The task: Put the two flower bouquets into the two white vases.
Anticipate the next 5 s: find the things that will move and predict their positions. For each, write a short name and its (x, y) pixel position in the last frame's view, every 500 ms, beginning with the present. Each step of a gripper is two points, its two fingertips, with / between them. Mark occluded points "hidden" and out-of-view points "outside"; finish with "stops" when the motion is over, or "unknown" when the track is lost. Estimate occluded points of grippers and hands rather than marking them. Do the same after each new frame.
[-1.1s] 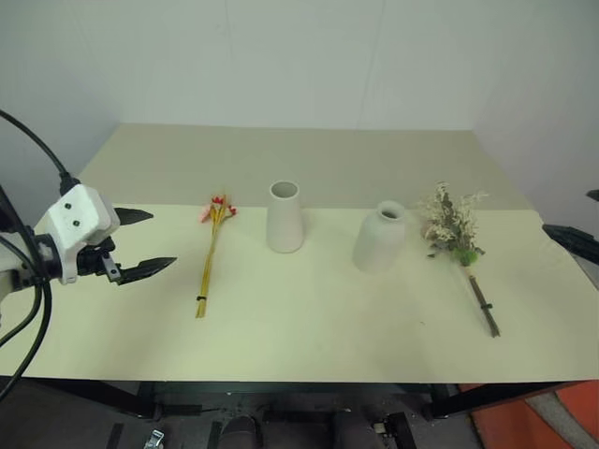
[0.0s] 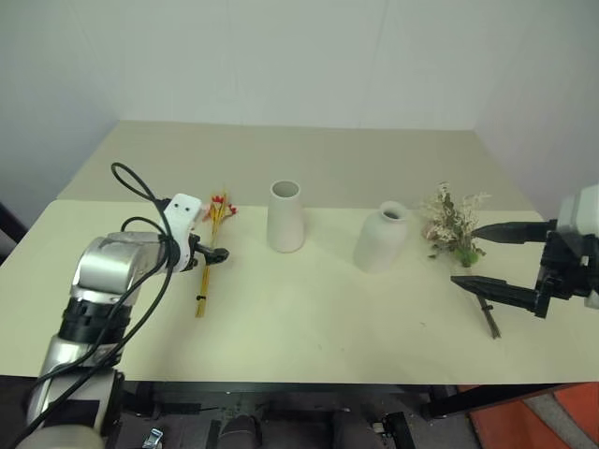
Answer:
yellow wheat bouquet with pink flowers: (212, 251) (212, 245) (212, 237) (206, 107) (220, 60) (247, 84) (278, 99) (304, 134) (315, 147) stops
white and green bouquet with rose: (463, 253) (464, 253) (466, 254) (475, 259) (476, 260) (474, 258) (472, 257) (466, 254) (463, 253) (463, 253) (473, 222)
left gripper: (208, 245)/(228, 254) (211, 241)/(226, 246) (210, 235)/(218, 238) (205, 101)/(210, 112) (225, 60)/(227, 72) (259, 98)/(258, 109) (268, 109)/(273, 125) (253, 136)/(273, 161) (238, 186)/(252, 227) (235, 219)/(238, 266) (230, 225)/(234, 273)
right gripper: (471, 233)/(450, 278) (475, 238)/(454, 280) (480, 245)/(458, 284) (482, 250)/(455, 288) (485, 253)/(456, 290) (493, 254)/(462, 292) (501, 254)/(468, 289) (503, 256)/(469, 288) (502, 257)/(467, 278) (480, 261)/(455, 269) (482, 232)/(472, 242)

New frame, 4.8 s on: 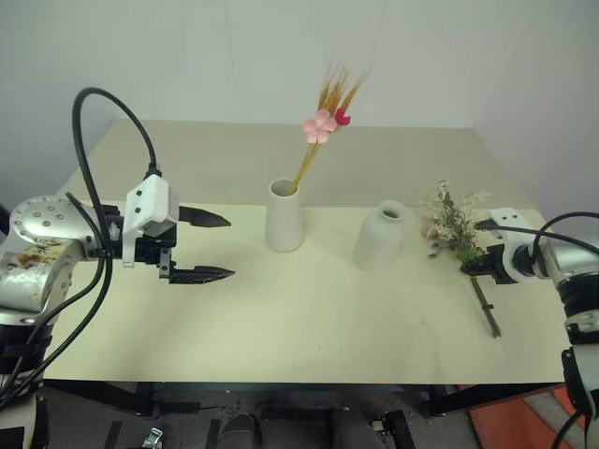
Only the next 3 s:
white and green bouquet with rose: (463, 253) (489, 176) (496, 62) (453, 70) (435, 92) (420, 109) (404, 127)
left gripper: (231, 224)/(235, 272) (227, 225)/(233, 273) (223, 221)/(229, 268) (218, 224)/(225, 270) (215, 224)/(222, 270) (216, 221)/(223, 268) (216, 218)/(224, 266)
right gripper: (474, 262)/(461, 268) (495, 187)/(489, 201) (469, 97)/(461, 100) (428, 112)/(420, 115) (415, 134)/(407, 137) (430, 162)/(410, 172) (445, 190)/(413, 208)

